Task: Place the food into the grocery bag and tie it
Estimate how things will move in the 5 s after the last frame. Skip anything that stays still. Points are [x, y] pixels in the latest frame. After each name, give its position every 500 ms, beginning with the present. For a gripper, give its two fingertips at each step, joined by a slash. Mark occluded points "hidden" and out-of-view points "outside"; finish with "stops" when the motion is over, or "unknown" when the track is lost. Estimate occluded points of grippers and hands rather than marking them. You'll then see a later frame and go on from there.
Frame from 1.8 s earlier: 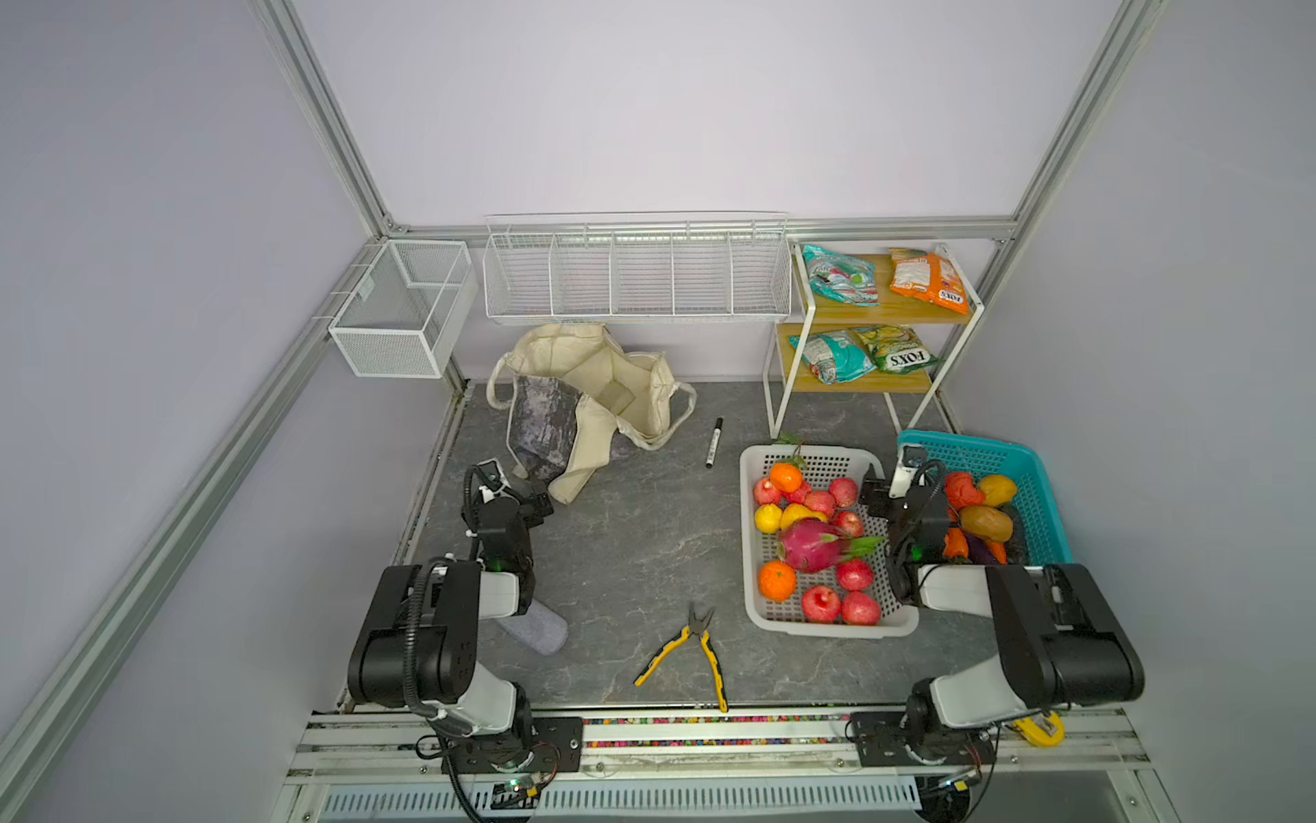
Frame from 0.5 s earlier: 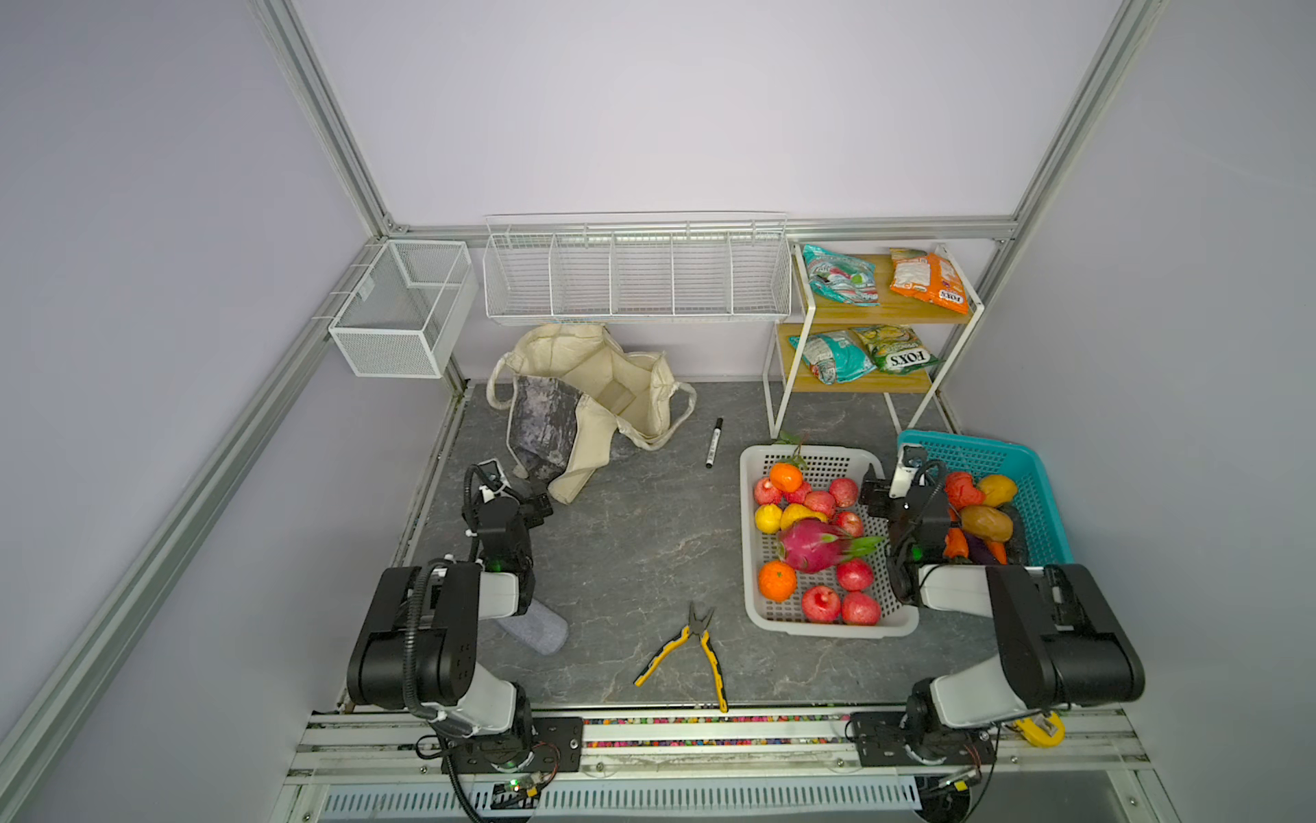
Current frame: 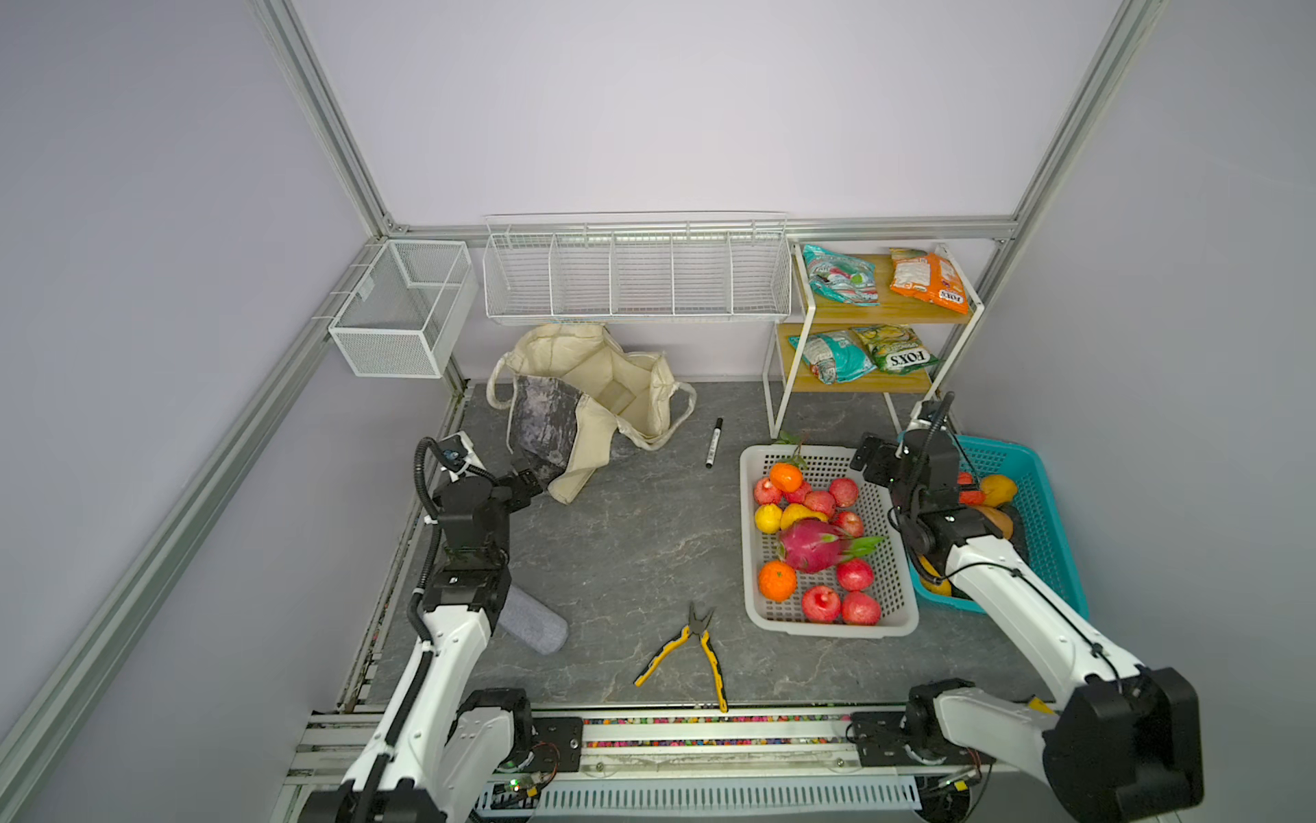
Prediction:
cream canvas tote bag: [584, 403] [584, 403] [584, 403] [584, 403] [584, 403] [590, 407] [609, 438] [625, 470] [633, 495] [637, 516] [634, 517]
robot's left gripper: [465, 470]/[518, 450] [462, 517]/[502, 483] [485, 499]/[521, 469] [471, 507]/[513, 478] [455, 502]/[503, 474] [446, 499]/[496, 471] [438, 488]/[494, 461] [462, 499]/[519, 466] [507, 488]/[561, 461] [528, 497]/[575, 477] [559, 486]/[560, 485]
robot's right gripper: [864, 436]/[916, 452] [793, 452]/[833, 474] [676, 414]/[701, 449] [634, 407]/[652, 444] [620, 420]/[634, 454] [629, 447]/[631, 451] [661, 461]/[665, 465] [678, 508]/[682, 509] [699, 533]/[704, 533] [713, 534]/[719, 534] [697, 502]/[729, 501]

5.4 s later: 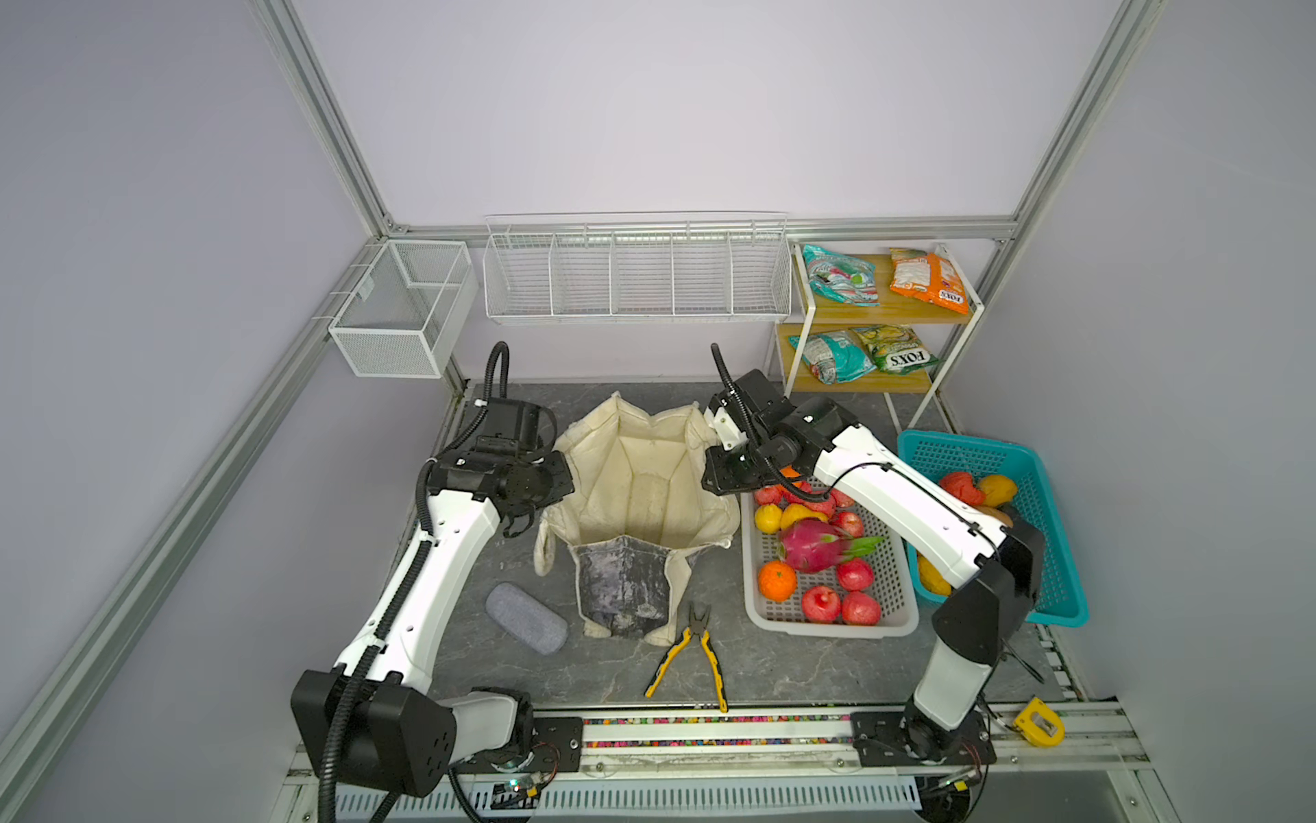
robot's left gripper: [559, 487]/[560, 486] [495, 471]/[496, 471] [536, 491]/[537, 491] [534, 495]/[555, 484] stops
robot's right gripper: [703, 485]/[718, 483] [754, 443]/[756, 443] [734, 466]/[740, 464] [721, 468]/[750, 460] [780, 450]/[827, 455] [849, 509]/[890, 547] [855, 525]/[879, 575] [849, 512]/[861, 561] [836, 521]/[850, 569] [829, 515]/[842, 561] [825, 516]/[838, 562]

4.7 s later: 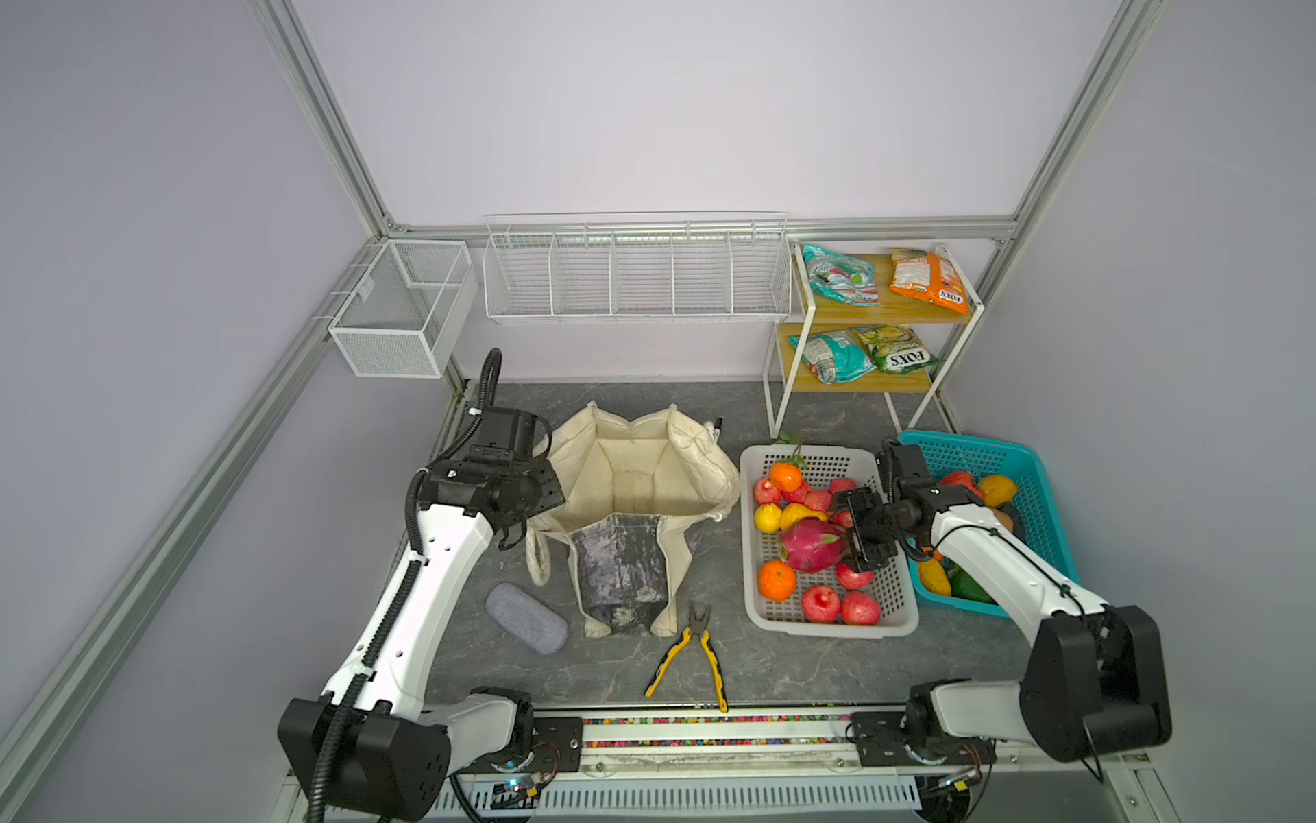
pink dragon fruit: [820, 545] [816, 545] [802, 547] [800, 547] [799, 547] [799, 547] [798, 547] [808, 531] [827, 494] [716, 442] [625, 430]
robot's right gripper: [828, 513]/[841, 560] [824, 517]/[838, 564] [815, 528]/[829, 576] [818, 512]/[835, 561] [809, 527]/[825, 575] [801, 524]/[815, 571] [794, 526]/[807, 570] [803, 524]/[815, 565] [828, 469]/[846, 510] [727, 386]/[762, 403] [611, 441]/[642, 417]

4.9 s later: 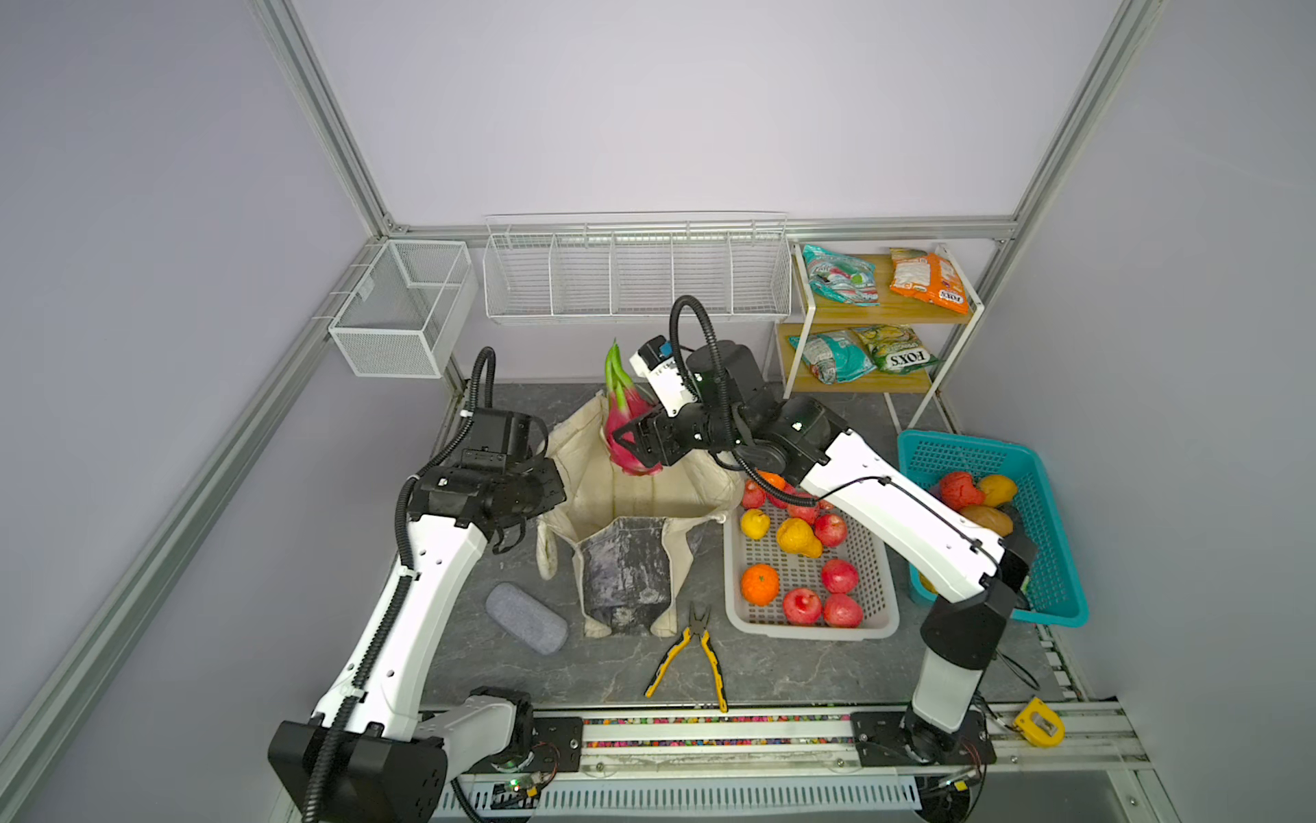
pink dragon fruit: [627, 426] [614, 451] [619, 468] [624, 484] [626, 493] [627, 499] stops
robot's right gripper: [617, 434]/[649, 413] [607, 472]/[632, 444] [628, 499]/[650, 471] [629, 515]/[649, 487] [629, 523]/[649, 497] [626, 530]/[654, 494] [625, 529]/[650, 495] [631, 442]/[668, 406] [761, 413]/[820, 416] [782, 463]/[831, 492] [768, 533]/[811, 563]

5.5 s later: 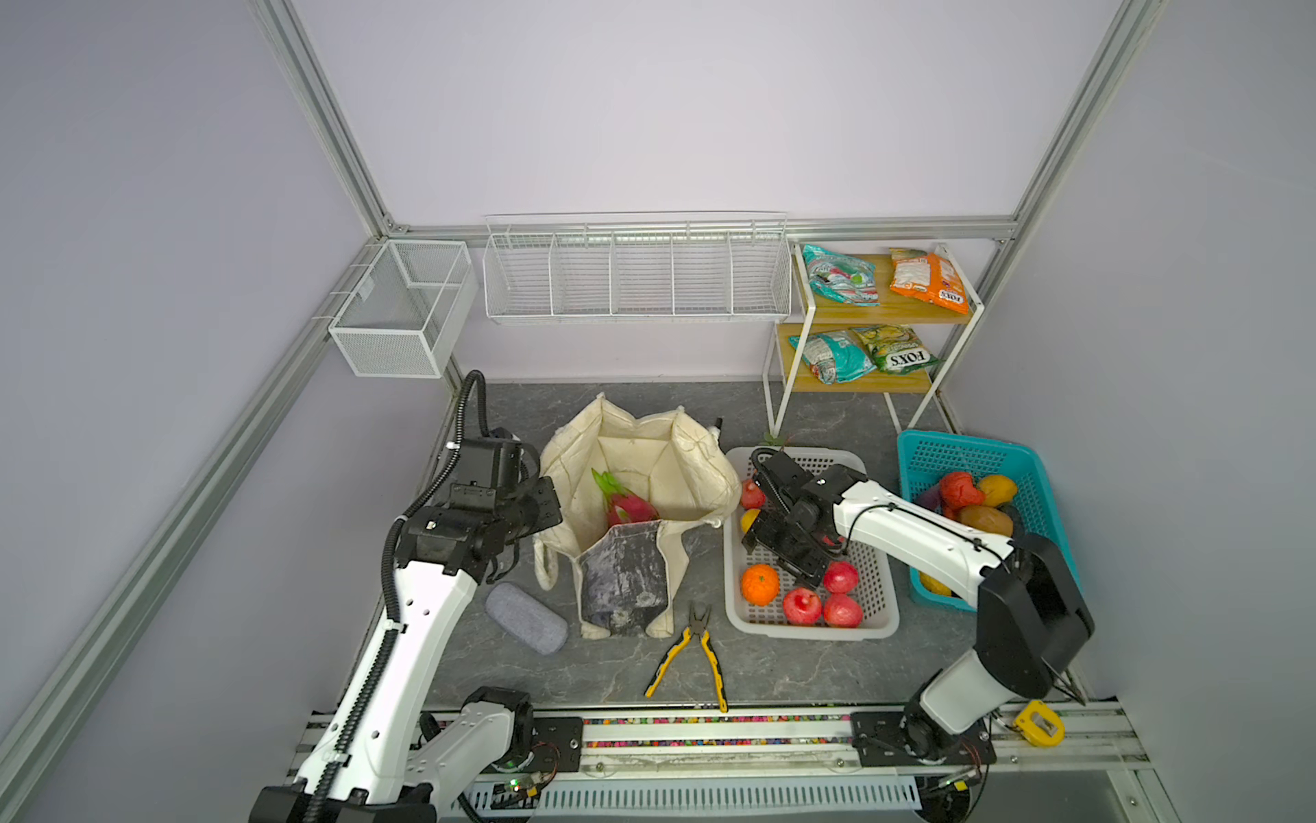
orange: [761, 584] [761, 584] [761, 584] [761, 583] [791, 521] [755, 456] [669, 450] [631, 477] hidden hidden hidden
robot's right gripper: [752, 553]/[795, 581] [745, 556]/[787, 584] [746, 565]/[780, 587] [751, 568]/[777, 585] [780, 529]/[805, 548] [783, 418]/[811, 436] [628, 439]/[656, 438] [616, 467]/[642, 462] [616, 508]/[640, 498] [618, 539]/[640, 526] [616, 551]/[641, 536]

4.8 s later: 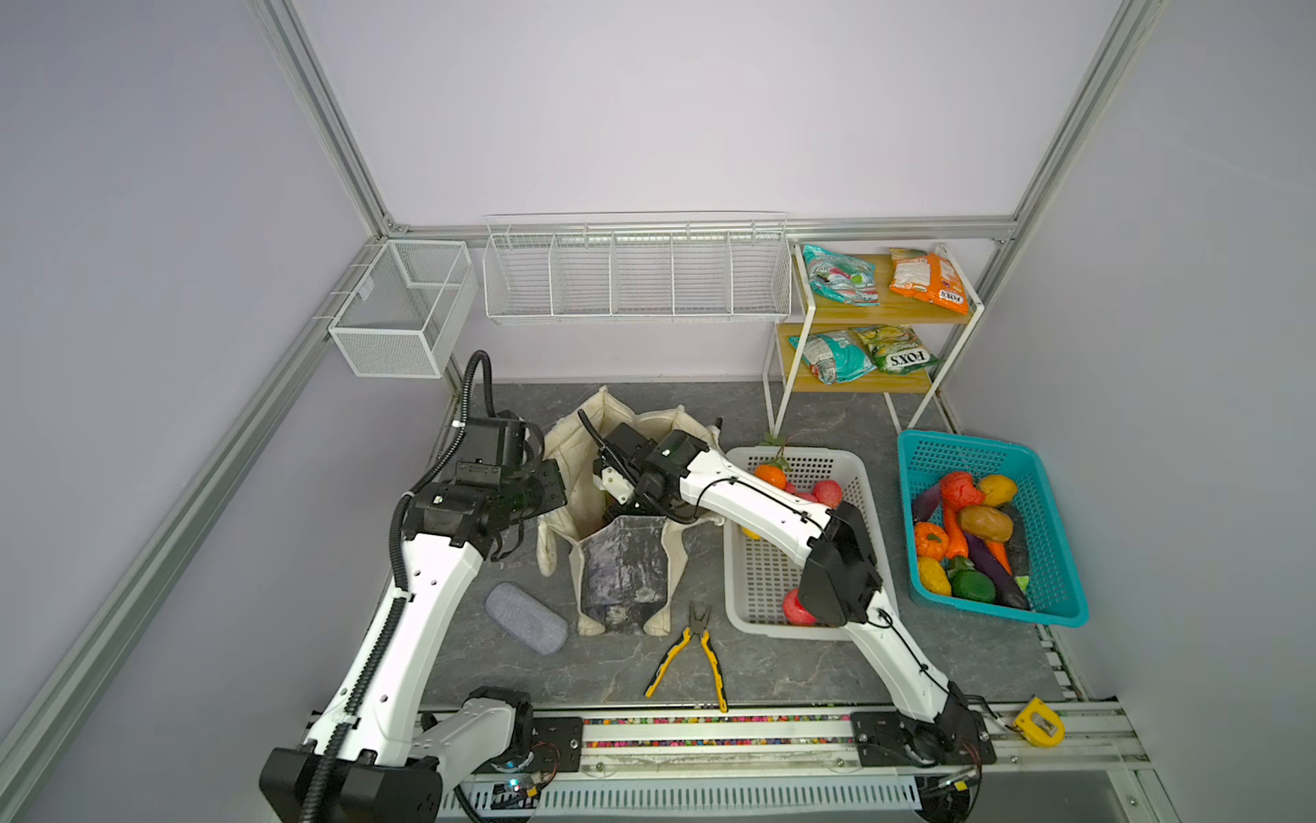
robot's right gripper: [615, 544]/[637, 531] [618, 556]/[652, 536] [609, 521]/[647, 498] [620, 447]/[665, 424] [745, 387]/[797, 392] [824, 454]/[863, 485] [785, 470]/[821, 499] [761, 458]/[795, 491] [757, 460]/[788, 493] [758, 462]/[782, 488] [757, 463]/[777, 485]

